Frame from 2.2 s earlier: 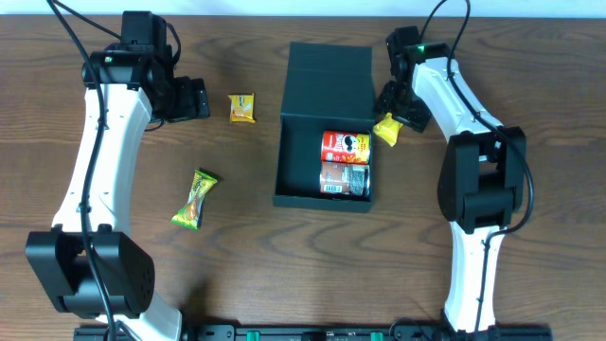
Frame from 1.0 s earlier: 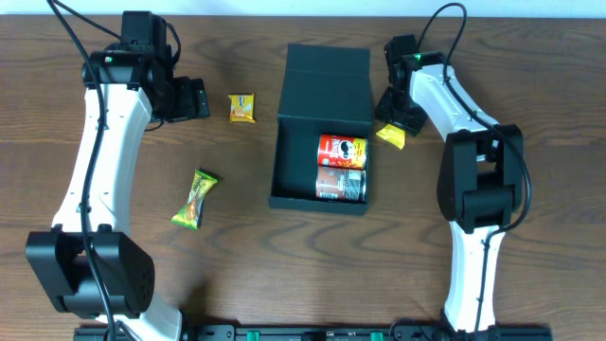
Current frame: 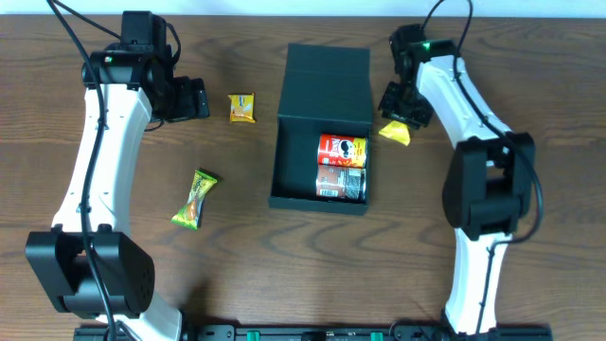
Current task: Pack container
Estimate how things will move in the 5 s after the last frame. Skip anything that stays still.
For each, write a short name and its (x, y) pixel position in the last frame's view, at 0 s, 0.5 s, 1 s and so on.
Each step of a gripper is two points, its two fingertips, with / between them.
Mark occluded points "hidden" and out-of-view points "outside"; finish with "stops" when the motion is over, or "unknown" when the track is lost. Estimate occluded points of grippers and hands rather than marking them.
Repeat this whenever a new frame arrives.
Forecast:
yellow snack packet: (399, 123) (383, 116) (312, 162) (305, 164) (305, 164) (303, 167) (298, 166) (298, 163) (301, 161) stops
right gripper: (395, 116)/(407, 120) (380, 106)/(392, 111) (313, 135)/(336, 138) (330, 138)/(353, 141) (329, 151)/(351, 153) (316, 152)/(337, 156) (305, 144)/(327, 148) (310, 129)/(333, 134) (326, 112)/(350, 118) (320, 119)/(342, 125) (308, 132)/(327, 138)

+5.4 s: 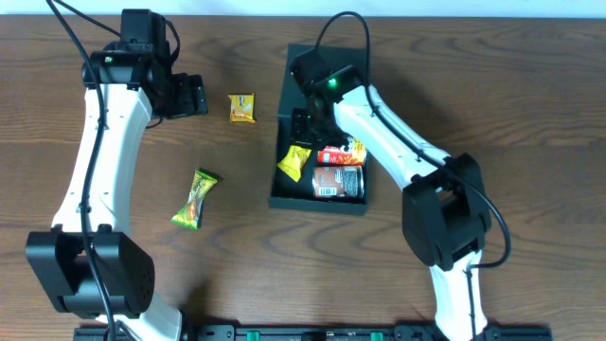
left gripper: (156, 107)/(202, 105) (155, 108)/(201, 106) (154, 109)/(200, 107) (154, 109)/(200, 107) (154, 109)/(200, 107) (154, 112)/(200, 109) (154, 114)/(200, 111) (154, 153)/(199, 153) (171, 182)/(213, 182) (181, 192)/(216, 193) (186, 192)/(210, 193)
right gripper: (299, 142)/(316, 147) (292, 145)/(307, 147) (288, 148)/(303, 149) (291, 154)/(306, 154) (293, 155)/(309, 155) (294, 155)/(315, 154) (283, 90)/(317, 90) (371, 71)/(412, 74) (391, 66)/(434, 70) (398, 63)/(442, 68) (397, 61)/(441, 66)

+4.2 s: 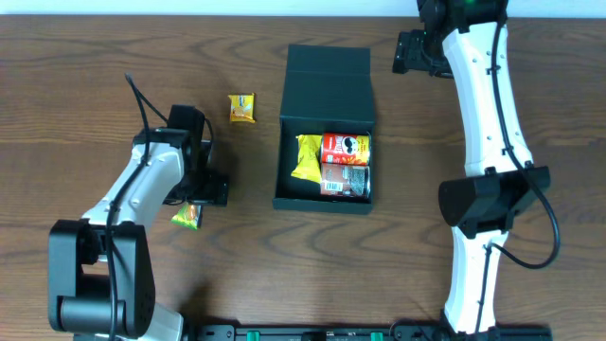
green snack packet: (195, 199) (195, 199) (195, 199) (196, 199) (197, 192) (212, 153) (246, 122) (288, 134) (296, 151) (295, 156) (292, 159)
left gripper: (179, 194)/(220, 195) (184, 190)/(213, 191) (188, 194)/(207, 195) (190, 194)/(206, 195) (191, 186)/(205, 186) (206, 147)/(219, 147) (241, 117)/(254, 118) (282, 128)/(295, 130) (290, 144)/(304, 146) (290, 149)/(303, 152) (287, 151)/(303, 154)

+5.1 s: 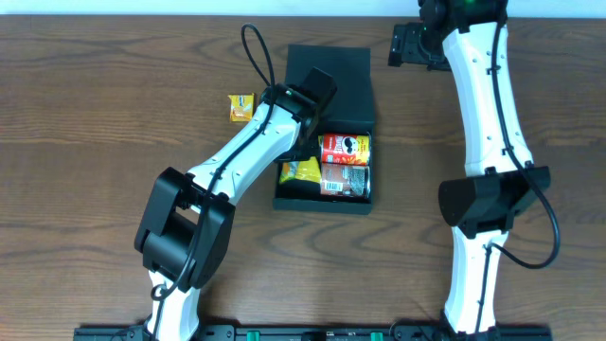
left gripper: (286, 151)/(304, 154) (292, 121)/(312, 126) (247, 94)/(281, 95) (226, 81)/(270, 81) (226, 97)/(267, 97) (225, 102)/(266, 102) (224, 105)/(264, 105) (229, 107)/(256, 106) (230, 109)/(253, 108) stops

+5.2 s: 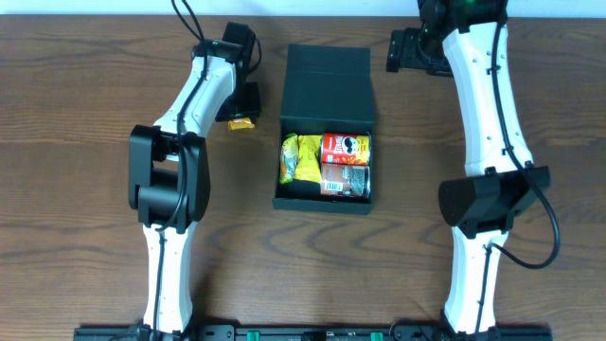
left gripper: (231, 113)/(249, 111) (226, 90)/(244, 87) (229, 94)/(264, 91) (232, 112)/(269, 107) (230, 119)/(267, 113) (229, 123)/(266, 117) (236, 120)/(258, 116) (237, 120)/(255, 116) (237, 118)/(254, 114) (235, 114)/(252, 110) (241, 112)/(259, 109)

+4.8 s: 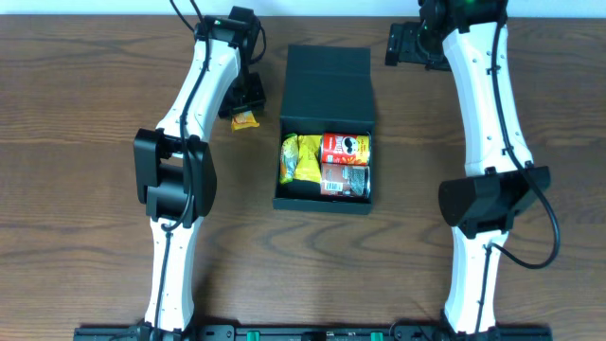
green snack packet: (289, 159) (289, 159) (289, 159) (289, 159) (289, 159) (289, 159) (289, 159) (289, 159) (289, 159) (271, 155) (271, 155)
small orange-yellow sachet: (242, 115) (261, 122) (281, 134) (291, 144) (301, 154) (300, 161) (298, 174) (297, 187) (298, 185) (280, 181) (280, 181)
dark box with open lid: (326, 130) (326, 130) (326, 130) (326, 130) (326, 130) (326, 130) (326, 130) (326, 130) (326, 130) (312, 132) (312, 132)
red Pringles can: (346, 149) (346, 149) (346, 149) (346, 149) (346, 149) (346, 149) (346, 149) (346, 149) (346, 149) (328, 152) (328, 152)
brown can with barcode: (345, 180) (345, 180) (345, 180) (345, 180) (345, 180) (345, 180) (345, 180) (345, 180) (345, 180) (322, 183) (322, 183)
left gripper: (234, 109)/(251, 106) (253, 116)/(270, 115) (274, 126)/(291, 127) (284, 135)/(301, 137) (294, 144)/(312, 148) (296, 150)/(311, 159) (295, 164)/(309, 174) (294, 178)/(307, 189) (293, 178)/(306, 196) (277, 164)/(294, 180) (251, 156)/(273, 165)
right gripper: (390, 58)/(435, 63) (390, 58)/(435, 63) (390, 58)/(435, 63) (391, 59)/(435, 63) (391, 60)/(436, 64) (391, 60)/(436, 65) (392, 61)/(436, 66) (392, 63)/(437, 67) (392, 63)/(437, 67) (391, 61)/(436, 65) (395, 88)/(436, 95)

